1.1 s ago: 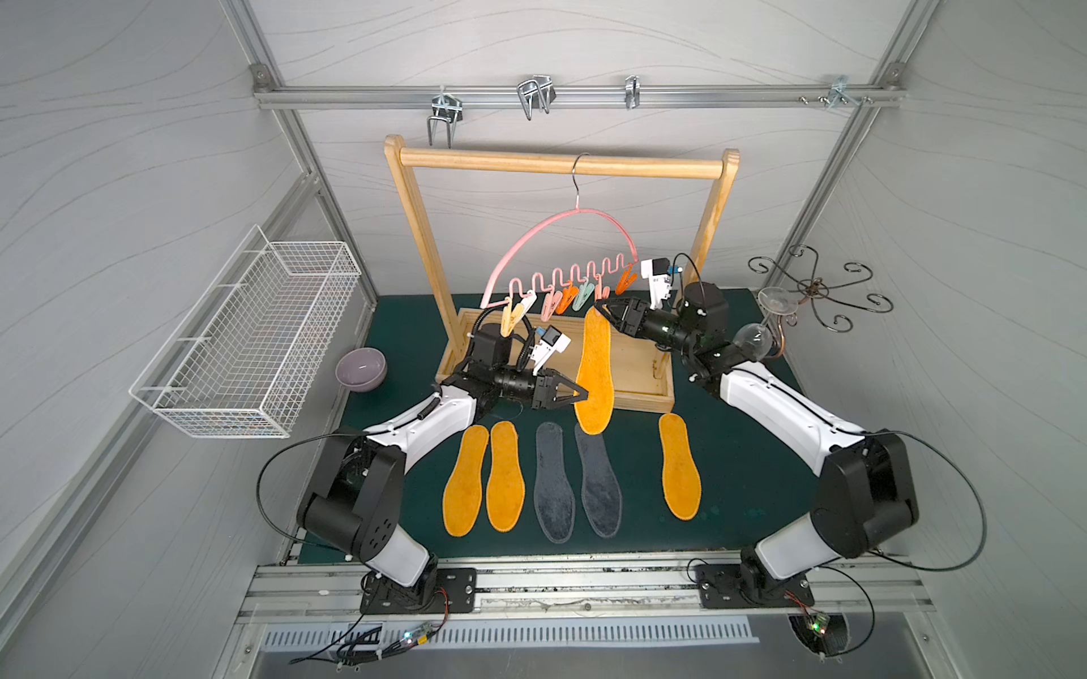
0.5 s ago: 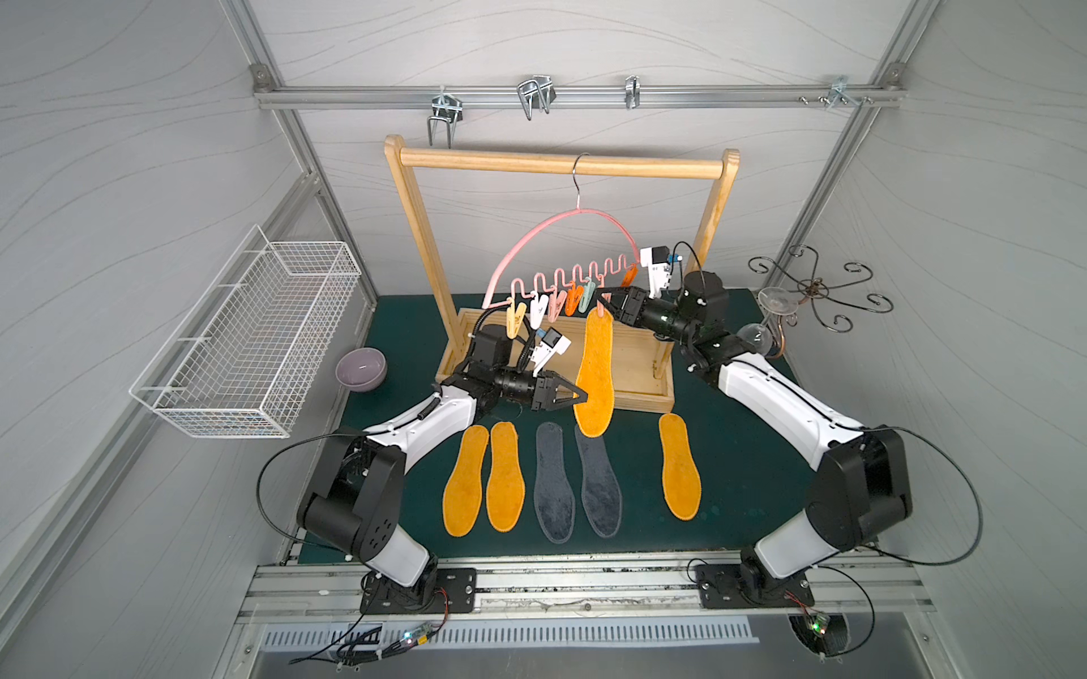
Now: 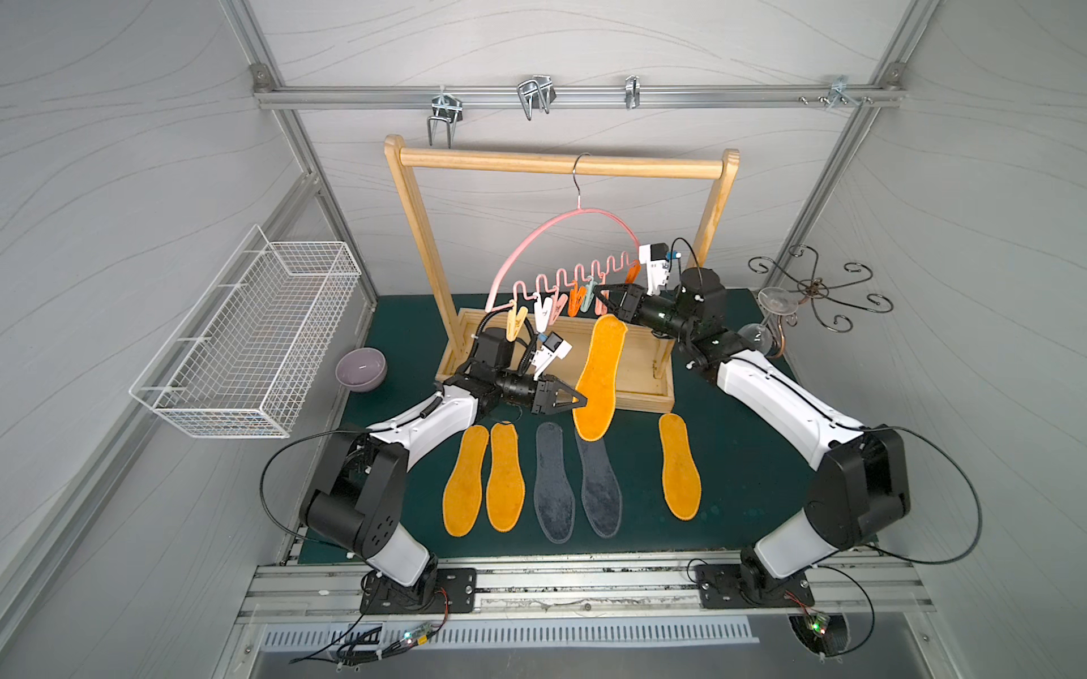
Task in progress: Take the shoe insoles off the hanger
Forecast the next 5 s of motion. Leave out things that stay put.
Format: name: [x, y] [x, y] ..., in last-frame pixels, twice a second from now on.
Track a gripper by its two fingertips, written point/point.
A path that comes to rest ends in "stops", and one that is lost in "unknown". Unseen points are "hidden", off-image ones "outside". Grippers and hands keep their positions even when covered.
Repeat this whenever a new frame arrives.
yellow shoe insole: [600, 379] [598, 387] [596, 389] [598, 392] [600, 392] [601, 394] [601, 401] [622, 431] [634, 468] [640, 480] [641, 477]
pink clip hanger: [566, 268] [564, 263] [571, 256] [574, 255] [583, 256] [571, 253] [589, 258] stops
robot's left gripper: [586, 402]/[586, 402] [585, 407]/[585, 407] [584, 408]/[584, 409] [585, 412]/[585, 413] [587, 412]/[587, 413] [587, 413]/[588, 414] [587, 415]/[587, 416] [580, 413]/[583, 418] [562, 406]/[570, 412] [555, 402]/[563, 408] [554, 402]/[562, 408]
robot's right gripper: [594, 289]/[598, 291] [594, 299]/[602, 302] [610, 329]/[620, 332] [613, 385]/[625, 385] [606, 390]/[616, 392] [600, 384]/[604, 385] [602, 387]/[602, 387] [620, 420]/[621, 420] [630, 458]/[631, 458] [637, 469]/[638, 469] [639, 466]/[645, 466]

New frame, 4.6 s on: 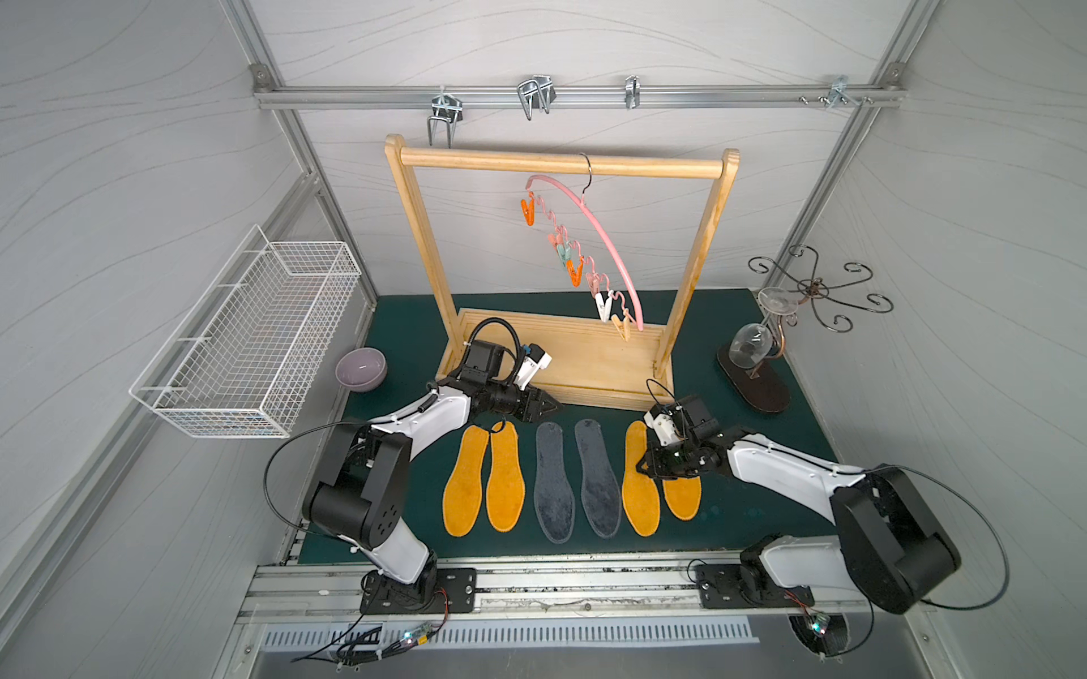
robot's left gripper: [554, 403]/[563, 408] [554, 402]/[562, 408] [547, 398]/[557, 407] [527, 396]/[539, 406] [492, 401]/[506, 412] [442, 399]/[476, 407] [438, 397]/[476, 404] [443, 390]/[482, 398] [431, 383]/[470, 385] stops
robot's right gripper: [638, 469]/[640, 469] [640, 465]/[647, 465] [638, 460]/[648, 462] [636, 452]/[652, 455] [653, 409]/[691, 406] [700, 422]/[746, 420] [711, 419]/[754, 423] [703, 396]/[741, 401] [687, 377]/[724, 377] [680, 383]/[716, 380] [680, 383]/[716, 380]

